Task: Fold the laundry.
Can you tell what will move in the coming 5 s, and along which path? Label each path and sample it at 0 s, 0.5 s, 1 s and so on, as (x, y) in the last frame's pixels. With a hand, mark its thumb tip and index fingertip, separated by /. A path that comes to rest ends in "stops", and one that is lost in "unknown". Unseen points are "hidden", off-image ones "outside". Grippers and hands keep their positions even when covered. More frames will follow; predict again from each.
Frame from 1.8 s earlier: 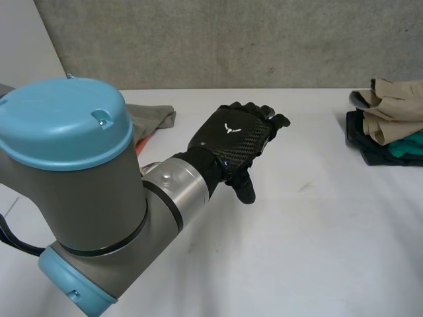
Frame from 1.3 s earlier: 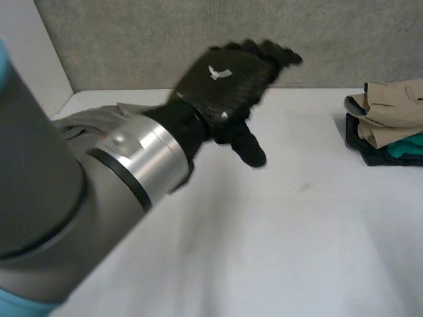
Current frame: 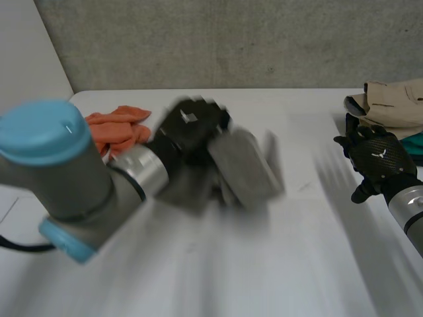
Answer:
grey towel: (225, 170) (247, 216) (256, 235) (252, 234) (240, 221) (228, 207) (226, 201) (257, 181) (251, 59) (240, 139) (245, 142)
left robot hand: (210, 152)/(226, 125) (193, 207)/(219, 153) (188, 206)/(215, 159) (184, 173)/(205, 150) (156, 155)/(172, 132) (127, 137)/(140, 114) (106, 137)/(117, 114) (114, 195)/(129, 173) outside (131, 147)/(139, 125) (124, 160)/(132, 140)
right robot hand: (356, 199)/(336, 139) (349, 242)/(316, 178) (331, 269)/(295, 202) (314, 278)/(282, 212) (329, 254)/(302, 201) (345, 229)/(323, 190) (367, 205)/(348, 178) (408, 185)/(383, 164) outside (352, 161)/(343, 142) (362, 183)/(355, 166)

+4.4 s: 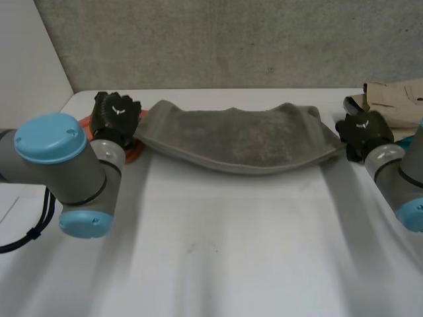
grey towel: (239, 138) (244, 141) (250, 191) (244, 176) (236, 142) (239, 177) (245, 192) (245, 179) (245, 179) (245, 179) (249, 181)
left robot hand: (133, 144)/(140, 122) (126, 158)/(134, 137) (96, 241)/(121, 208) (99, 218)/(119, 186) (111, 164)/(121, 138) (98, 226)/(118, 194) (110, 205)/(124, 181) (134, 150)/(142, 124) (135, 168)/(145, 119) (130, 180)/(142, 121) (130, 175)/(142, 112)
right robot hand: (350, 157)/(340, 137) (360, 179)/(353, 162) (411, 214)/(406, 190) (397, 192)/(391, 167) (365, 156)/(357, 130) (390, 199)/(369, 174) (381, 191)/(362, 170) (353, 160)/(337, 124) (361, 184)/(344, 144) (370, 199)/(359, 175) outside

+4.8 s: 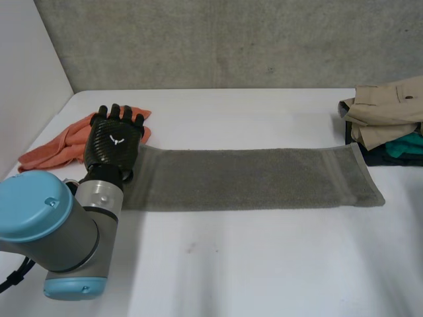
grey towel: (245, 179) (256, 183) (267, 187) (278, 192) (252, 193) (252, 198) (247, 200) (241, 201) (235, 201) (233, 198) (229, 177)
left robot hand: (129, 177)/(140, 116) (133, 171)/(144, 105) (137, 165)/(148, 93) (141, 158)/(152, 81) (184, 175)/(204, 106) (199, 191)/(222, 126) (194, 195)/(214, 129) (198, 194)/(216, 128) (202, 194)/(219, 127) (202, 185)/(226, 115) (203, 186)/(228, 117)
right robot hand: outside outside outside (305, 157)/(283, 125) (257, 218)/(234, 175) (299, 200)/(279, 160) (299, 191)/(279, 155) (289, 196)/(266, 150) (279, 201)/(252, 145) (257, 232)/(228, 174) (249, 201)/(226, 161)

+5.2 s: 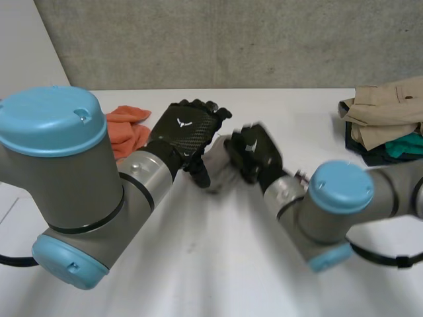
grey towel: (228, 164) (327, 129) (406, 100) stops
orange towel: (94, 139) (94, 139) (94, 139) (94, 139) (94, 139) (94, 139) (109, 145) (154, 172) (198, 199) (219, 199) (235, 192)
folded beige trousers: (385, 110) (385, 116) (384, 120) stops
left robot hand: (204, 184)/(229, 115) (221, 187)/(252, 113) (238, 190)/(275, 112) (235, 175)/(270, 93) (159, 84)/(165, 0) (107, 149)/(116, 109) (139, 131)/(149, 111) (124, 167)/(139, 135) (109, 203)/(129, 158) (113, 187)/(130, 151) (120, 157)/(133, 135)
right robot hand: (247, 178)/(229, 149) outside outside outside outside (323, 212)/(295, 153) (332, 209)/(308, 149) (312, 214)/(289, 162) (291, 219)/(271, 174) (300, 193)/(283, 158) (317, 160)/(304, 135)

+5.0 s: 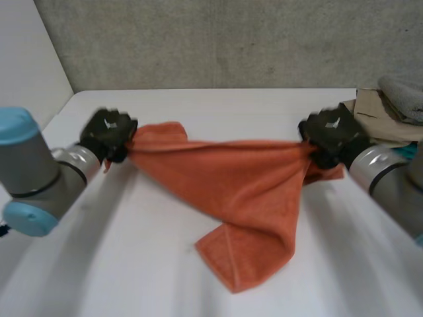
orange towel: (235, 192) (228, 145) (221, 98) (220, 98) (224, 128) (227, 158) (230, 189) (232, 189) (224, 94) (212, 125) (220, 190)
left robot hand: (120, 157)/(133, 135) (116, 126)/(127, 102) (112, 95)/(121, 69) (109, 108)/(117, 82) (106, 150)/(115, 124) (103, 192)/(112, 167) (79, 240)/(99, 210) (56, 233)/(82, 199) (60, 58)/(68, 31) (74, 156)/(84, 130) (74, 226)/(91, 200)
right robot hand: (317, 160)/(304, 135) (322, 132)/(308, 106) (327, 104)/(313, 78) (335, 117)/(322, 92) (345, 158)/(334, 135) (355, 199)/(345, 178) (386, 232)/(367, 211) (412, 216)/(387, 192) (389, 65)/(379, 36) (351, 143)/(338, 118) (368, 209)/(350, 188)

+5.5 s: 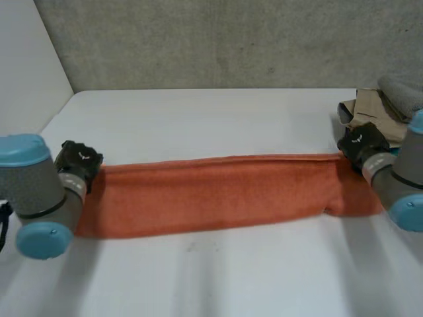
orange towel: (225, 194) (221, 184) (221, 184) (264, 191) (244, 194) (219, 193) stops
left robot hand: (89, 185)/(99, 167) (123, 160)/(132, 132) (112, 190)/(125, 137) (107, 183)/(120, 125) (104, 173)/(115, 109) (143, 170)/(160, 105) (190, 201)/(211, 145) (157, 187)/(168, 139) (160, 186)/(171, 139) (176, 191)/(191, 144) (188, 195)/(208, 149)
right robot hand: (355, 166)/(341, 149) (342, 157)/(329, 120) (356, 209)/(337, 164) (404, 185)/(387, 155) (273, 203)/(251, 182) (219, 212)/(187, 166) (269, 224)/(244, 172) (279, 229)/(257, 183) (284, 228)/(262, 188) (289, 226)/(269, 191) (294, 225)/(274, 193)

